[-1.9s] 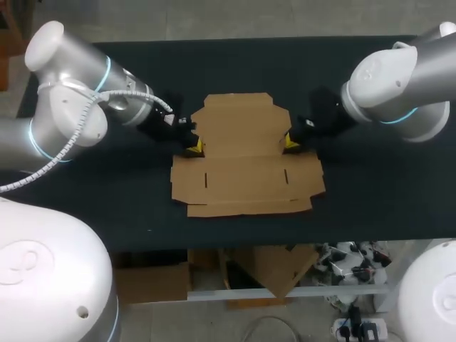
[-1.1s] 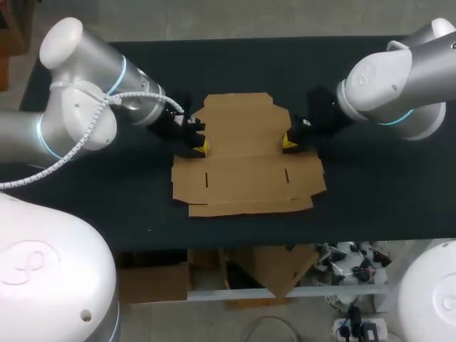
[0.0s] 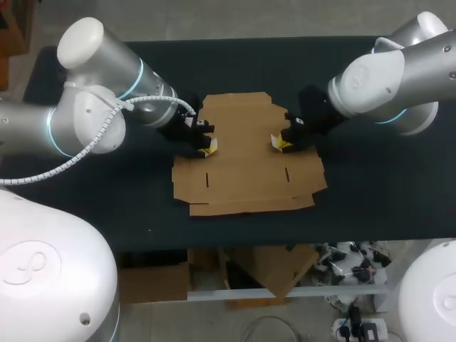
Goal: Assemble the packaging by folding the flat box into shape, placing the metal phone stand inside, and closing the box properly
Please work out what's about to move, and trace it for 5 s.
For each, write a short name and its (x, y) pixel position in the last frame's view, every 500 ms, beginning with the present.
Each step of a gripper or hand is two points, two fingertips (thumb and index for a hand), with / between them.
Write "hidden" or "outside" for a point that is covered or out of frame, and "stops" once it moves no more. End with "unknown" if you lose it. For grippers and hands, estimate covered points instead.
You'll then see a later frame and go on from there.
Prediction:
left gripper: (212, 152)/(210, 153) (214, 153)/(212, 154) (214, 152)/(212, 154) (207, 148)/(205, 150) (197, 146)/(195, 147) (188, 153)/(186, 154) (179, 172)/(177, 173) (173, 197)/(171, 199) (172, 212)/(170, 213) (173, 215)/(171, 217) (175, 216)/(173, 217)
right gripper: (276, 146)/(279, 148) (275, 148)/(277, 149) (273, 148)/(276, 149) (283, 145)/(285, 147) (299, 145)/(301, 146) (314, 149)/(317, 151) (327, 162)/(329, 164) (331, 185)/(334, 186) (328, 201)/(331, 202) (325, 206)/(328, 207) (321, 208)/(324, 209)

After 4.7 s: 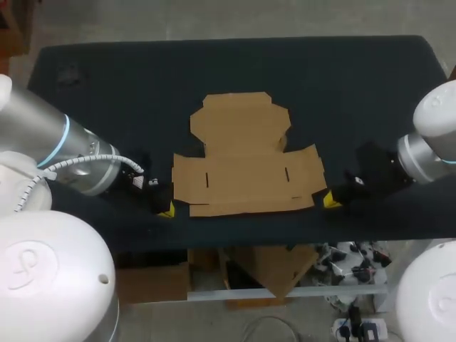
left gripper: (174, 216)/(172, 217) (176, 216)/(174, 217) (179, 215)/(177, 217) (179, 218)/(177, 219) (180, 220)/(177, 222) (185, 221)/(183, 222) (189, 220)/(187, 222) (191, 218)/(188, 220) (193, 217)/(190, 218) (195, 215)/(193, 216) (197, 213)/(195, 214)
right gripper: (324, 207)/(327, 208) (318, 209)/(321, 210) (313, 211)/(316, 212) (311, 208)/(313, 209) (311, 207)/(313, 208) (311, 207)/(313, 208) (311, 207)/(313, 209) (309, 206)/(312, 207) (308, 203)/(311, 205) (307, 201)/(310, 202) (306, 199)/(309, 201)

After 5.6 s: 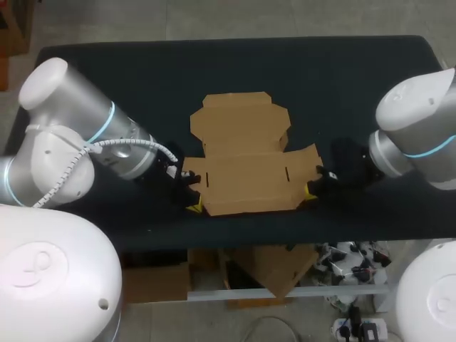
left gripper: (202, 211)/(199, 212) (206, 211)/(204, 212) (209, 212)/(207, 213) (214, 211)/(212, 213) (216, 211)/(214, 212) (218, 211)/(216, 213) (220, 212)/(218, 213) (221, 213)/(219, 214) (223, 215)/(221, 217) stops
right gripper: (304, 198)/(307, 199) (301, 197)/(304, 199) (298, 197)/(301, 199) (294, 198)/(297, 200) (292, 199)/(295, 200) (290, 200)/(293, 202) (288, 202)/(291, 203) (286, 203)/(289, 204) (284, 204)/(287, 206) stops

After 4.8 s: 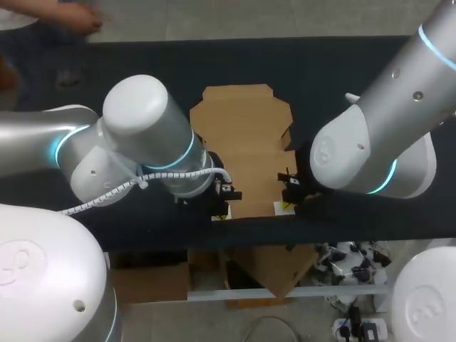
flat brown cardboard box: (247, 155) (247, 157) (249, 160) (221, 124) (212, 113) (212, 113) (212, 113) (212, 113) (214, 118) (217, 126) (220, 133)
white hockey stick with blue blade: hidden hidden hidden hidden hidden (256, 13) hidden (186, 30) (195, 35) (209, 42) (225, 48)
left gripper: (226, 218)/(223, 219) (222, 209)/(219, 210) (192, 195)/(190, 197) (175, 190)/(173, 191) (164, 186)/(161, 188) (158, 182)/(150, 184) (162, 178)/(138, 182) (165, 175)/(133, 180) (163, 170)/(132, 175) (161, 163)/(130, 169) (159, 157)/(130, 164)
right gripper: (281, 207)/(284, 209) (285, 202)/(288, 204) (313, 197)/(316, 198) (323, 195)/(326, 196) (334, 190)/(337, 191) (341, 179)/(348, 182) (341, 171)/(360, 175) (343, 168)/(363, 173) (346, 165)/(365, 171) (348, 161)/(367, 166) (350, 156)/(369, 162)
human hand: (104, 16)/(98, 28) (195, 63)/(194, 83) (215, 100)/(209, 101) (172, 64)/(165, 65) outside outside outside outside outside outside outside

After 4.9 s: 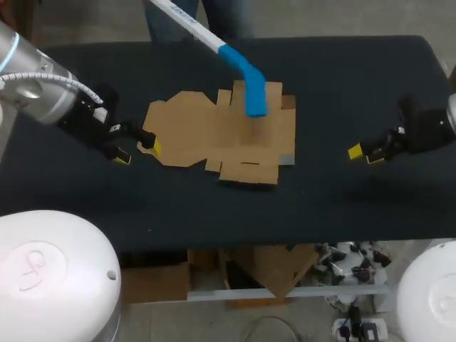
white hockey stick with blue blade: (220, 48) (245, 44) (265, 41) hidden hidden hidden hidden hidden hidden (212, 13) (191, 17)
left gripper: (159, 158)/(129, 165) (162, 153)/(132, 161) (165, 150)/(135, 159) (173, 152)/(143, 164) (181, 154)/(150, 169) (186, 162)/(156, 178) (188, 166)/(159, 184) (194, 169)/(165, 187) (207, 174)/(180, 196) (221, 177)/(195, 202) (227, 175)/(201, 199)
right gripper: (350, 157)/(368, 163) (351, 151)/(369, 156) (351, 143)/(369, 147) (348, 131)/(363, 133) (344, 119)/(357, 119) (345, 117)/(358, 117) (346, 117)/(359, 117) (342, 116)/(355, 116) (337, 118)/(351, 117) (339, 124)/(354, 123) (340, 128)/(355, 126)

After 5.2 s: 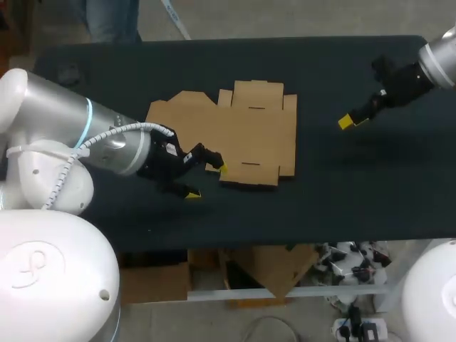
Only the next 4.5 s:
left gripper: (227, 173)/(201, 197) (211, 164)/(183, 185) (194, 155)/(164, 173) (183, 150)/(152, 165) (185, 148)/(154, 159) (187, 149)/(155, 160) (187, 151)/(156, 162) (187, 153)/(156, 164) (187, 155)/(155, 166) (185, 158)/(153, 168)
right gripper: (341, 128)/(355, 126) (330, 116)/(344, 113) (319, 103)/(333, 100) (306, 92)/(320, 90) (298, 85)/(311, 83) (290, 83)/(304, 81) (281, 85)/(296, 84) (281, 86)/(294, 86) (277, 87)/(290, 88) (272, 87)/(286, 88)

